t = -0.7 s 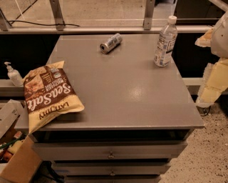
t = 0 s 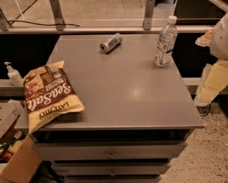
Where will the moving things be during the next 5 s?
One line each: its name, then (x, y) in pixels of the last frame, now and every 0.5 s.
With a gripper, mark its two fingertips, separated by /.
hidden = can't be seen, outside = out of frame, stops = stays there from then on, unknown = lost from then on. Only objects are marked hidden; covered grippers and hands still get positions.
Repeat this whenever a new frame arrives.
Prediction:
clear plastic water bottle: (166, 43) (166, 43) (166, 43) (166, 43) (166, 43) (166, 42) (166, 41) (161, 38) (156, 34) (144, 36) (141, 36)
robot gripper with yellow fingers: (198, 104)/(196, 43) (183, 92)/(188, 39) (173, 80)/(184, 34) (167, 69)/(181, 31) (162, 61)/(174, 30) (160, 53)/(169, 33) (159, 44)/(164, 35) (154, 41)/(159, 32) (150, 39)/(155, 29) (139, 42)/(144, 32) (136, 42)/(141, 32)

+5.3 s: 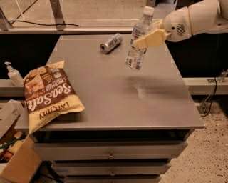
clear plastic water bottle: (139, 40) (124, 48) (111, 59) (103, 69) (98, 78) (96, 80) (95, 80) (94, 80) stops
robot gripper with yellow fingers: (134, 45)/(139, 35) (119, 55)/(125, 43) (106, 66)/(112, 53) (98, 76)/(103, 62) (94, 86)/(99, 70) (92, 89)/(97, 72) (92, 89)/(96, 72) (91, 90)/(96, 72) (90, 90)/(95, 73) (92, 96)/(94, 68) (102, 100)/(96, 59)

